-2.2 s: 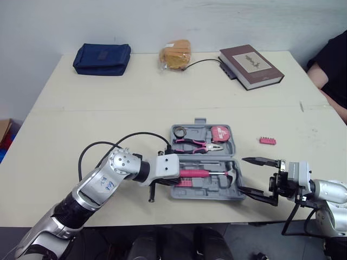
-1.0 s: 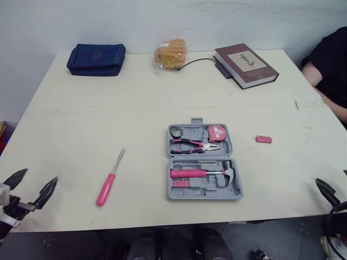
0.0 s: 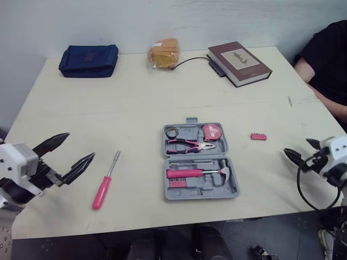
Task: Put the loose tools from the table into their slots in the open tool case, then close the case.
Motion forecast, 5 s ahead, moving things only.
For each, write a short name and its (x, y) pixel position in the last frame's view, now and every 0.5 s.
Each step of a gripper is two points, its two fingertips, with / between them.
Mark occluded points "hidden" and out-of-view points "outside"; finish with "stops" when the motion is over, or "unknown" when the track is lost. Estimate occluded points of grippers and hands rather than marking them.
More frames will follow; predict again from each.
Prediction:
pink screwdriver bit holder: (259, 136) (261, 137) (263, 137) (262, 137) (261, 137) (256, 139) (255, 140) (258, 155) (258, 169) stops
left gripper: (70, 133)/(95, 153) (97, 130)/(117, 154) (124, 127)/(138, 156) (132, 130)/(143, 160) (135, 133)/(145, 165) (138, 132)/(148, 165) (146, 134)/(155, 167) (152, 138)/(162, 170) (157, 140)/(165, 172) (160, 139)/(167, 174) (159, 141)/(164, 175)
right gripper: (306, 139)/(284, 149) (287, 134)/(271, 148) (267, 129)/(257, 146) (264, 130)/(254, 147) (264, 133)/(253, 147) (261, 138)/(256, 145) (261, 140)/(257, 145) (264, 155)/(258, 162) (264, 167)/(258, 178) (263, 159)/(259, 182) (254, 160)/(251, 182)

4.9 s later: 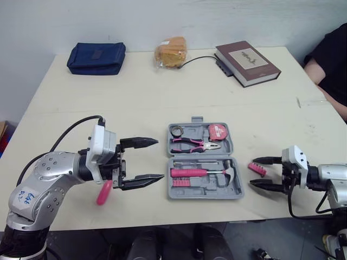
pink screwdriver bit holder: (258, 169) (258, 169) (258, 169) (257, 170) (251, 158) (223, 179) (210, 185) (209, 183) stops
left gripper: (159, 141)/(165, 175) (158, 141)/(163, 175) (158, 144)/(163, 178) (157, 146)/(162, 181) (148, 145)/(154, 180) (154, 154)/(159, 188) (157, 157)/(162, 192) (157, 158)/(163, 193) (156, 159)/(162, 194) stops
right gripper: (252, 160)/(249, 182) (261, 160)/(256, 181) (262, 161)/(257, 182) (260, 168)/(257, 176) (254, 155)/(253, 165) (225, 175)/(227, 185) (212, 179)/(215, 190) (211, 177)/(213, 187) (212, 177)/(213, 186) (213, 177)/(214, 184) (214, 178)/(215, 182)

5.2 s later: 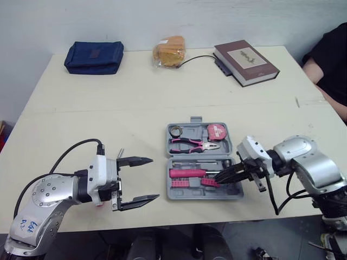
left gripper: (153, 160)/(160, 196) (152, 160)/(159, 196) (154, 158)/(161, 193) (154, 158)/(161, 193) (154, 158)/(162, 192) (155, 157)/(162, 191) (155, 160)/(162, 194) (153, 161)/(160, 195) (139, 161)/(148, 194) (78, 174)/(93, 196) (0, 198)/(21, 205)
right gripper: (214, 178)/(215, 181) (215, 179)/(216, 182) (211, 177)/(212, 180) (216, 171)/(217, 174) (217, 174)/(218, 177) (216, 180)/(216, 183) (219, 172)/(220, 175) (211, 176)/(212, 179) (217, 172)/(218, 175) (261, 154)/(255, 163) (315, 138)/(299, 157)

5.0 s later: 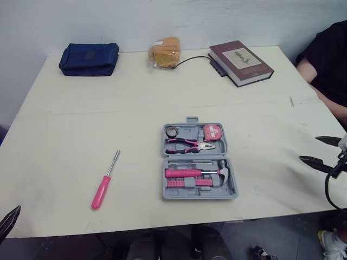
pink-handled screwdriver: (106, 180) (103, 182) (105, 180) (106, 179) (137, 175) (173, 174) (191, 181) (204, 187) (202, 191) stops
left gripper: (0, 198)/(21, 205) (35, 168)/(66, 183) (79, 178)/(106, 184) (94, 186)/(109, 189) (126, 180)/(133, 187) (158, 173)/(162, 184) (176, 178)/(178, 188) (191, 180)/(192, 194) (194, 174)/(195, 201) (200, 174)/(200, 189) (201, 184)/(201, 186)
right gripper: (315, 138)/(299, 157) (284, 126)/(271, 145) (237, 130)/(235, 158) (225, 140)/(227, 172) (235, 141)/(236, 172) (248, 144)/(247, 172) (254, 157)/(252, 186) (259, 168)/(256, 197) (257, 166)/(254, 194) (253, 162)/(249, 190) (248, 164)/(243, 192)

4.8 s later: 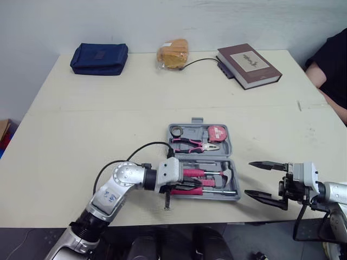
pink screwdriver bit holder: (206, 183) (206, 183) (205, 184) (205, 184) (205, 184) (200, 183) (195, 183) (192, 183) stops
pink-handled screwdriver: (202, 191) (202, 191) (201, 192) (201, 192) (200, 192) (196, 192) (190, 193) (188, 192) stops
grey plastic tool case: (202, 162) (202, 162) (201, 164) (201, 163) (200, 163) (194, 162) (188, 163) (185, 163) stops
left gripper: (202, 183)/(202, 185) (200, 187)/(199, 189) (199, 187)/(198, 190) (182, 171)/(182, 174) (140, 158)/(141, 160) (157, 155)/(158, 157) (156, 157)/(157, 159) (147, 159)/(149, 161) (122, 143)/(137, 152) (134, 143)/(149, 144) (145, 146)/(159, 142)
right gripper: (248, 164)/(244, 191) (247, 165)/(242, 193) (248, 162)/(242, 190) (262, 140)/(247, 160) (259, 156)/(255, 160) (233, 157)/(233, 159) (217, 156)/(217, 158) (215, 153)/(215, 155) (235, 135)/(225, 143) (216, 135)/(210, 141) (209, 138)/(205, 142)

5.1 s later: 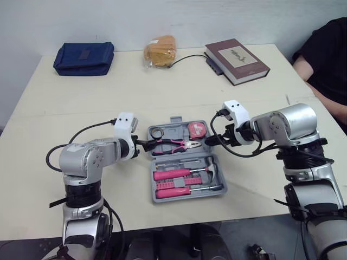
pink screwdriver bit holder: (192, 181) (193, 181) (190, 174) (186, 164) (185, 164) (183, 165) (181, 164) stops
pink-handled screwdriver: (188, 191) (188, 190) (185, 183) (181, 172) (179, 172) (177, 174) (176, 173) stops
grey plastic tool case: (185, 161) (186, 160) (184, 153) (181, 141) (179, 144) (177, 148) (175, 147) (176, 146) stops
left gripper: (146, 146)/(161, 141) (149, 145)/(158, 141) (151, 138)/(153, 135) (149, 126)/(151, 125) (136, 122)/(146, 132) (118, 124)/(136, 138) (101, 128)/(123, 140) (119, 135)/(135, 135) (132, 135)/(145, 131) (141, 132)/(153, 128) (145, 131)/(156, 126)
right gripper: (209, 139)/(204, 142) (208, 139)/(203, 142) (208, 134)/(206, 136) (209, 127)/(207, 127) (216, 131)/(211, 138) (227, 133)/(217, 147) (240, 129)/(225, 146) (221, 129)/(207, 135) (208, 128)/(199, 131) (201, 128)/(196, 129) (200, 126)/(196, 129)

